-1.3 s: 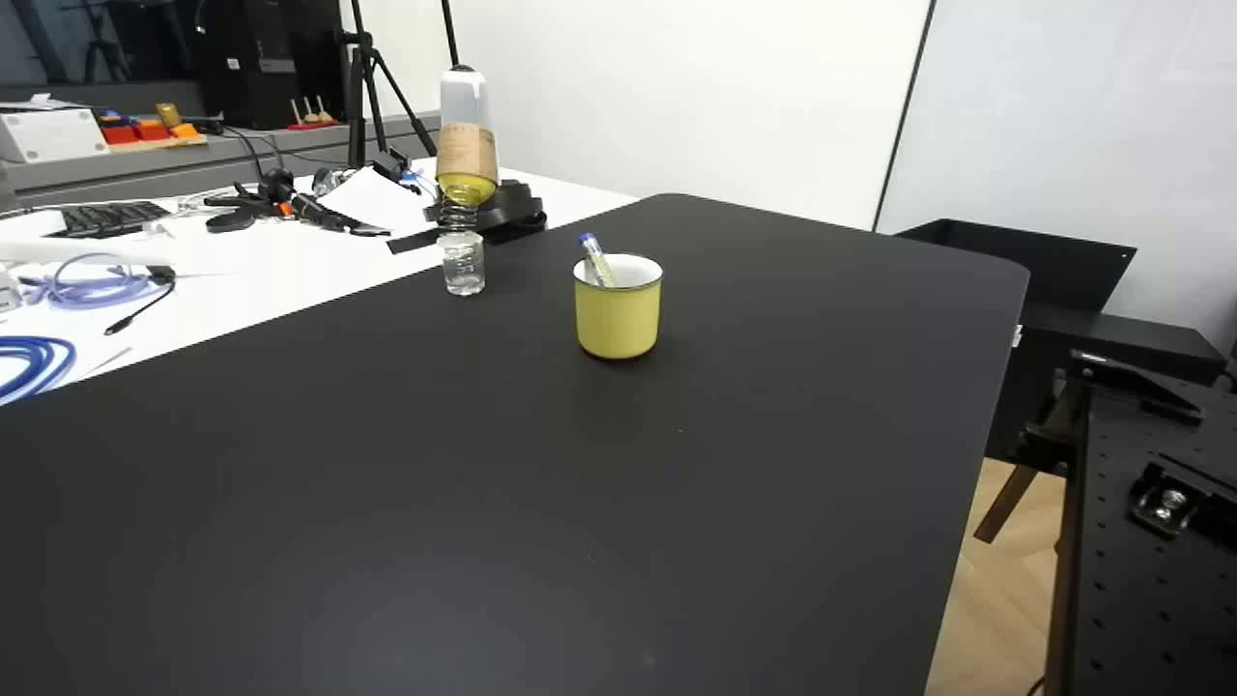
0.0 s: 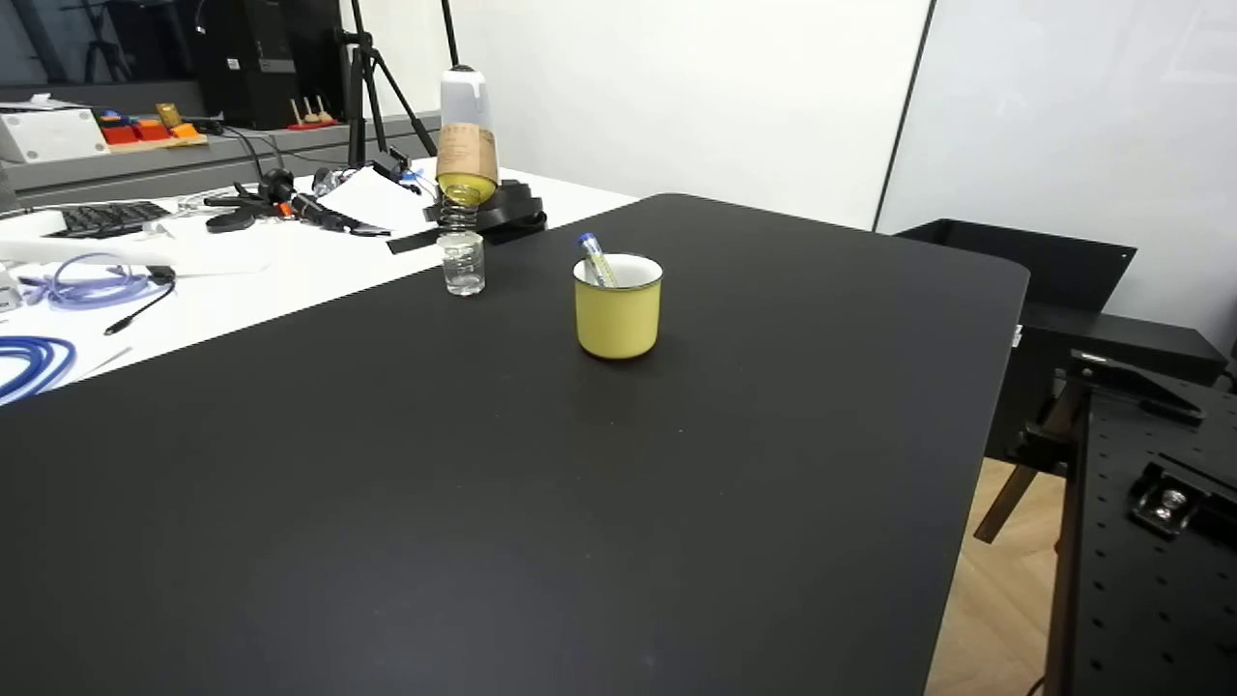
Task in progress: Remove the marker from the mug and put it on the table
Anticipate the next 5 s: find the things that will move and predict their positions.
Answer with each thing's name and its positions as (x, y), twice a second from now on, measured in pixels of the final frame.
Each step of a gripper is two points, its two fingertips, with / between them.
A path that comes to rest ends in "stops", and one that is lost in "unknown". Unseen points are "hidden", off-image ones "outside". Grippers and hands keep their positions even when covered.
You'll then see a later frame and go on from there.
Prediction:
marker with blue cap: (613, 290) (613, 290) (613, 290) (613, 290) (613, 290) (613, 290) (613, 290) (612, 291) (607, 281) (575, 219) (536, 182)
gripper: outside outside/(704, 2) (661, 76)/(587, 84) (661, 100)/(587, 110) (651, 184)/(579, 198) (620, 213)/(548, 228) (611, 234)/(552, 248) (595, 247)/(573, 252) (592, 241)/(574, 245) (560, 167)/(542, 170) (512, 120)/(491, 124)

